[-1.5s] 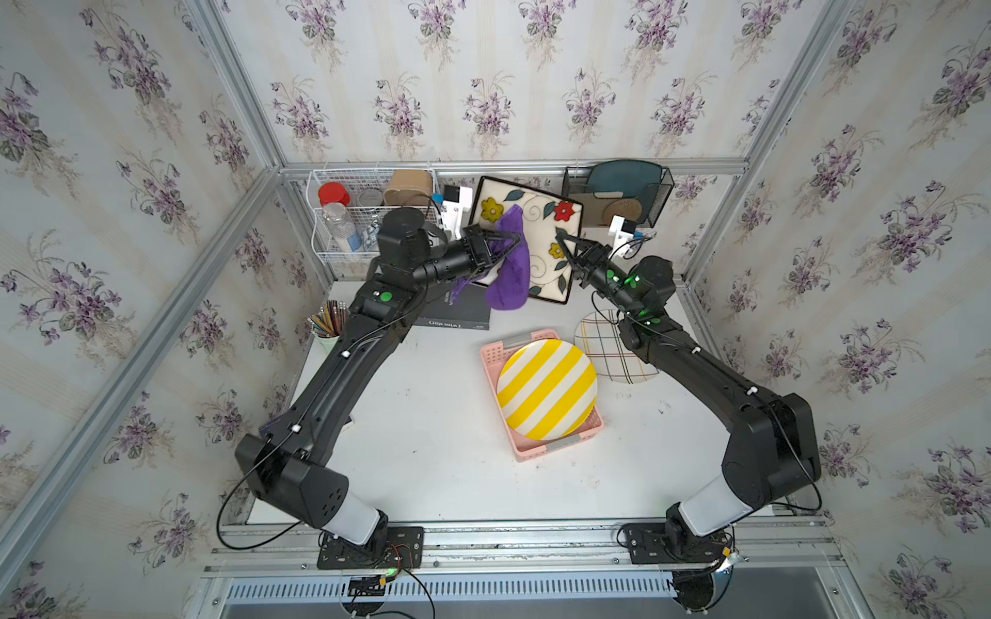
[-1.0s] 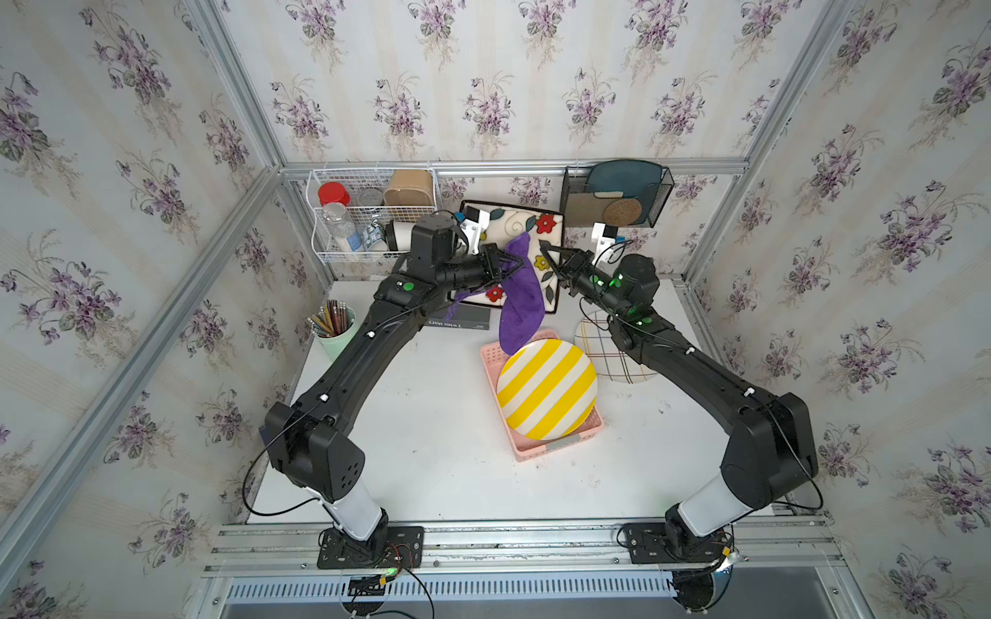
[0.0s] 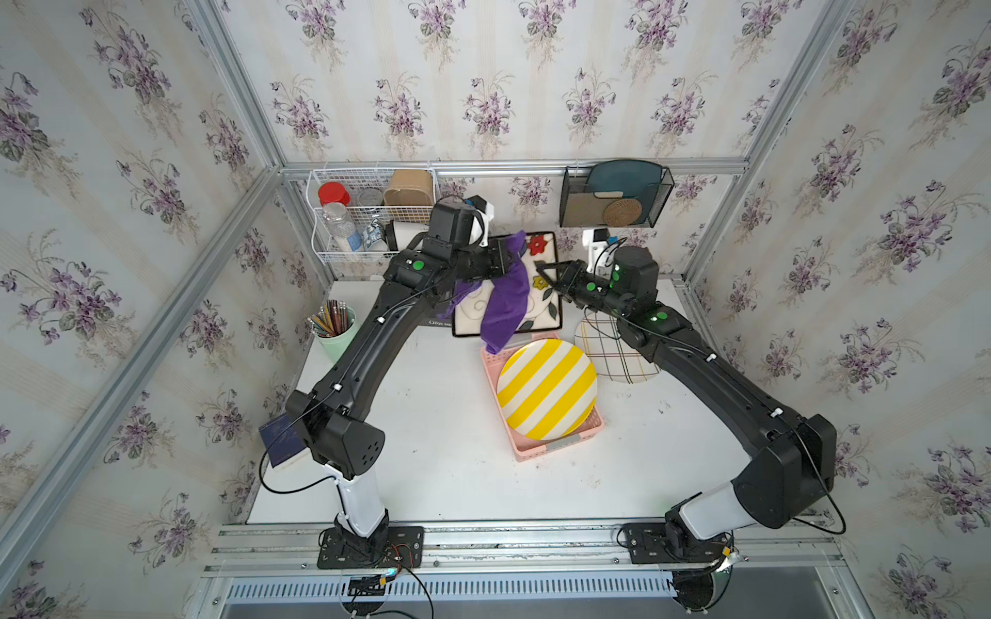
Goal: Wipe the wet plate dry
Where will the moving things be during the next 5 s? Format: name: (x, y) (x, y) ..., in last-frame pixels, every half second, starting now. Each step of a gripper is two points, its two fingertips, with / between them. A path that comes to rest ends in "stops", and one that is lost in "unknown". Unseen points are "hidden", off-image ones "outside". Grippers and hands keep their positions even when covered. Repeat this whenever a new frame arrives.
square floral plate: (505, 285) (523, 268) (542, 252) (560, 235) (547, 221) (543, 209) (560, 194) (555, 170) (581, 184) (595, 233) (605, 272)
purple cloth: (500, 291) (492, 283) (484, 274) (475, 266) hidden hidden hidden (516, 217) (495, 212) (509, 245) (521, 290)
robot's left gripper: (511, 258)/(513, 258) (526, 304)/(527, 304) (485, 258)/(487, 258) (473, 244)/(474, 243) (491, 185)/(491, 183) (542, 176)/(541, 174) (531, 154)/(529, 152) (531, 164)/(529, 162) (510, 174)/(509, 172) (509, 218)/(509, 217) (530, 275)/(531, 274)
robot's right gripper: (538, 267)/(540, 269) (550, 277)/(552, 280) (532, 268)/(535, 271) (598, 231)/(599, 234) (580, 242)/(579, 244) (585, 192)/(584, 193) (589, 201)/(588, 202) (585, 177)/(584, 178) (633, 174)/(632, 175) (645, 229)/(645, 231) (628, 265)/(629, 267)

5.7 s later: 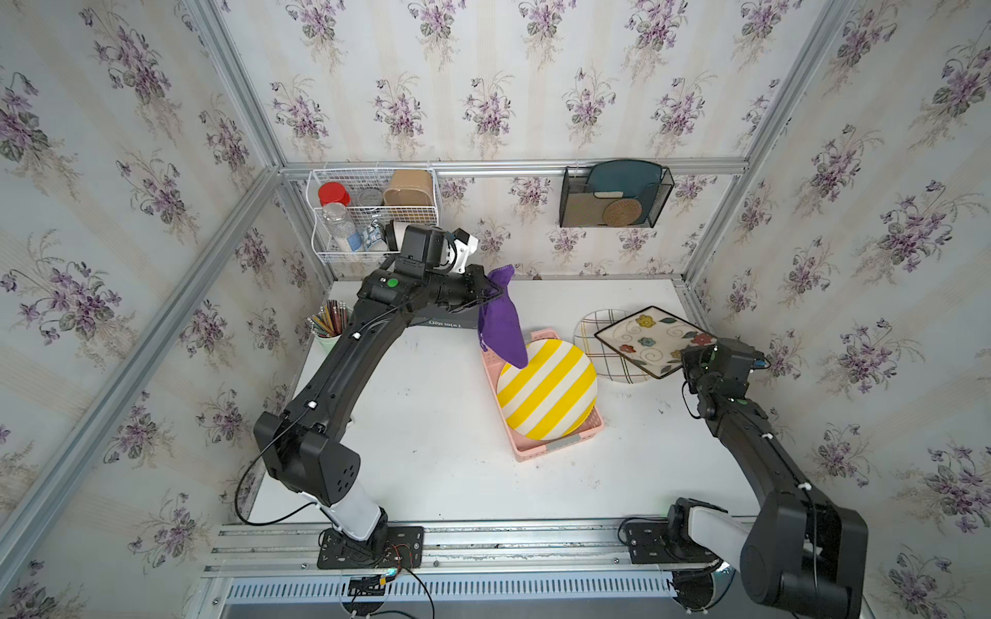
square floral plate: (655, 340) (636, 344) (629, 348) stops
purple cloth: (500, 317) (491, 309) (469, 351) (455, 393) (468, 390) (471, 382) (474, 373) (476, 367) (475, 363) (480, 344) (490, 346)
round yellow-and-white striped plate: (547, 388) (547, 388) (547, 388) (547, 388) (547, 388) (543, 383) (540, 378) (537, 375) (538, 372) (540, 353) (537, 339)
pink plastic basket: (542, 395) (542, 395) (542, 395) (542, 395) (542, 395) (537, 389) (532, 384) stops
robot's left gripper: (501, 292)/(503, 291) (499, 290)/(501, 290) (476, 327)/(478, 327) (467, 369)/(469, 368) (489, 372)/(491, 371) (497, 368)/(499, 367) (491, 344)/(493, 344) (486, 347)/(487, 347) (486, 347)/(488, 347) (499, 309)/(500, 308) (507, 336)/(509, 335)
robot's right gripper: (689, 348)/(690, 352) (667, 350)/(668, 353) (670, 318)/(686, 343) (590, 350)/(610, 360) (580, 367)/(591, 371) (572, 379)/(578, 381) (580, 345)/(582, 346) (570, 364)/(574, 366) (575, 364)/(576, 364) (577, 338)/(579, 339) (571, 316)/(572, 317)

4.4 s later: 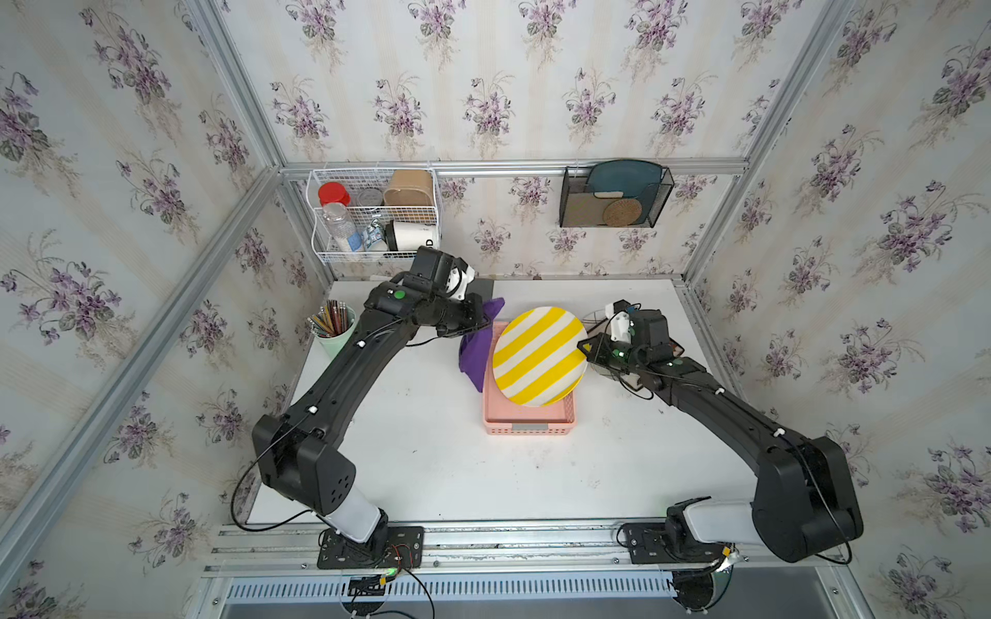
purple cloth: (478, 344) (488, 346) (498, 348) (500, 341) (493, 320) (486, 298) (526, 280) (539, 270) (502, 274) (501, 282) (519, 293)
round yellow-and-white striped plate: (540, 356) (537, 342) (534, 329) (529, 318) (519, 312) (510, 306) (500, 311) (505, 307) (520, 286) (523, 278) (519, 276)
robot's left gripper: (489, 323)/(491, 323) (514, 330)/(516, 329) (499, 340)/(517, 342) (515, 354)/(516, 354) (542, 310)/(545, 309) (511, 305)/(514, 304) (525, 275)/(527, 274) (538, 275)/(540, 274) (537, 285)/(539, 284) (495, 271)/(497, 270) (536, 285)/(539, 285)
robot's right gripper: (579, 345)/(580, 346) (569, 316)/(570, 317) (571, 309)/(572, 311) (570, 303)/(572, 306) (564, 296)/(565, 299) (553, 298)/(555, 300) (550, 291)/(551, 293) (558, 289)/(559, 291) (569, 279)/(569, 281) (555, 284)/(557, 285) (580, 266)/(581, 268)

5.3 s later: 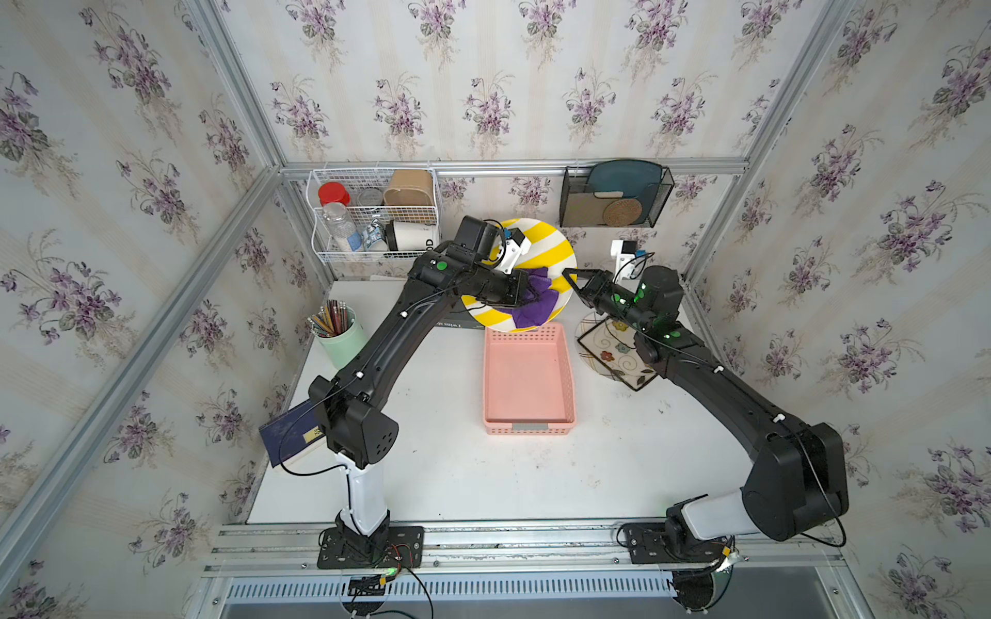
purple cloth: (530, 299) (485, 223) (491, 176) (502, 167) hidden hidden (539, 227) (486, 225) (501, 241) (517, 249) (498, 233)
round yellow-and-white striped plate: (517, 275) (568, 231) (546, 222) (558, 183) (547, 162) (548, 159) (556, 162) (562, 188) (528, 208) (493, 226) (479, 248)
robot's left gripper: (535, 297)/(537, 297) (488, 222)/(488, 220) (495, 171)/(494, 168) (529, 174)/(528, 171) (546, 173)/(545, 170) (549, 189)/(548, 186) (539, 219)/(539, 217) (473, 216)/(473, 214) (494, 237)/(497, 237) (524, 253)/(527, 254) (510, 239)/(513, 239)
robot's right gripper: (564, 271)/(565, 272) (619, 248)/(619, 250) (602, 241)/(601, 242) (605, 192)/(604, 192) (587, 186)/(586, 187) (581, 185)/(579, 186) (615, 174)/(614, 176) (628, 192)/(627, 193) (582, 200)/(583, 202) (554, 210)/(555, 211) (534, 223)/(535, 224)

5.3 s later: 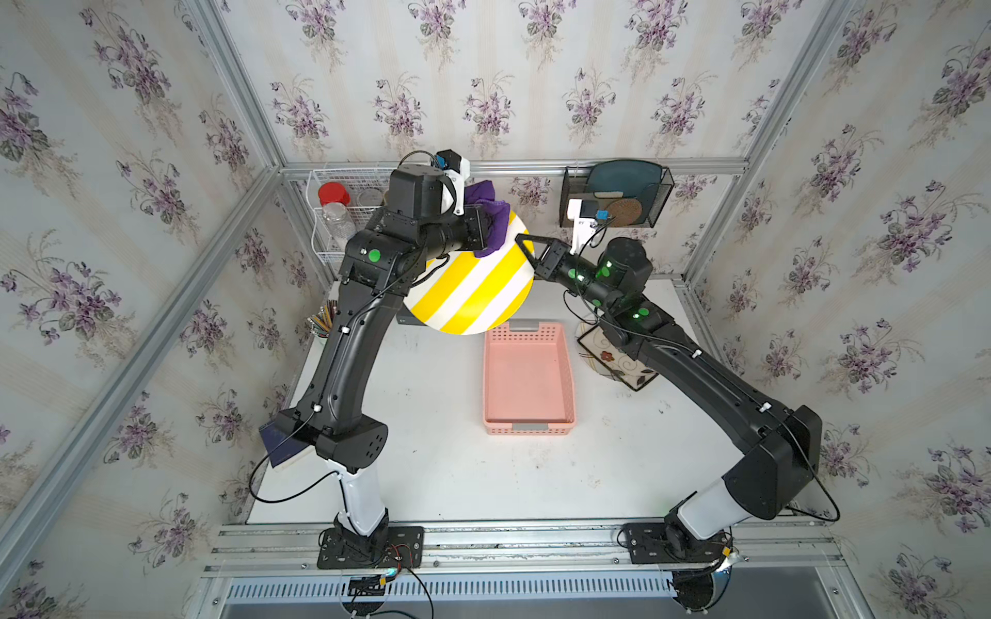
purple cloth: (486, 218) (461, 221) (502, 253) (455, 220) hidden hidden hidden hidden hidden (486, 255) (452, 332)
round yellow-and-white striped plate: (468, 268) (468, 271) (484, 251) (529, 228) (528, 214) (515, 205) (522, 188) (509, 197) (526, 181) (602, 225) (643, 299)
robot's left gripper: (488, 220)/(491, 219) (463, 223)/(466, 222) (511, 276)/(514, 276) (456, 217)/(458, 216) (462, 174)/(462, 172) (460, 159)/(459, 157) (522, 182)/(521, 180) (532, 174)/(531, 172) (551, 178)/(550, 175) (524, 219)/(523, 217) (449, 334)/(452, 332)
robot's right gripper: (518, 236)/(519, 237) (518, 240)/(519, 241) (541, 228)/(542, 229) (583, 216)/(584, 217) (596, 213)/(595, 215) (585, 211)/(585, 212) (585, 185)/(584, 186) (575, 197)/(574, 198) (576, 196)/(575, 197) (658, 214)/(657, 216) (695, 320)/(695, 322)

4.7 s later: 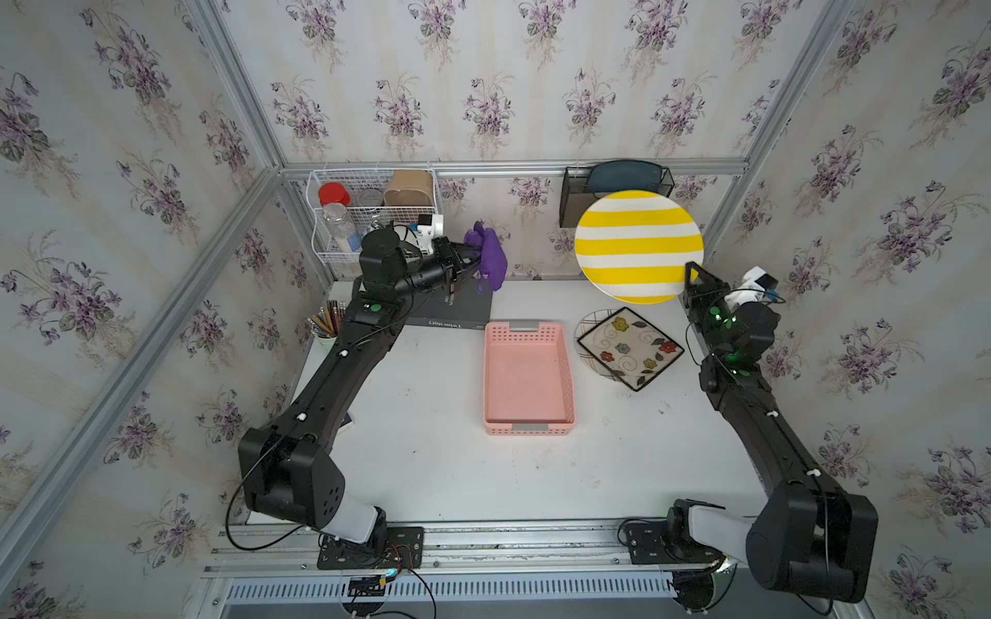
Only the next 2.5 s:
purple cloth: (486, 255) (441, 365) (436, 386) stops
round yellow-and-white striped plate: (638, 248) (640, 325) (631, 350) stops
robot's left gripper: (491, 252)/(491, 250) (443, 364)/(446, 363) (438, 382)/(463, 375) (400, 385)/(425, 382) (388, 366)/(411, 367) (376, 363)/(413, 363)
robot's right gripper: (689, 263)/(688, 265) (684, 337)/(685, 339) (666, 343)/(681, 370) (637, 360)/(672, 376) stops

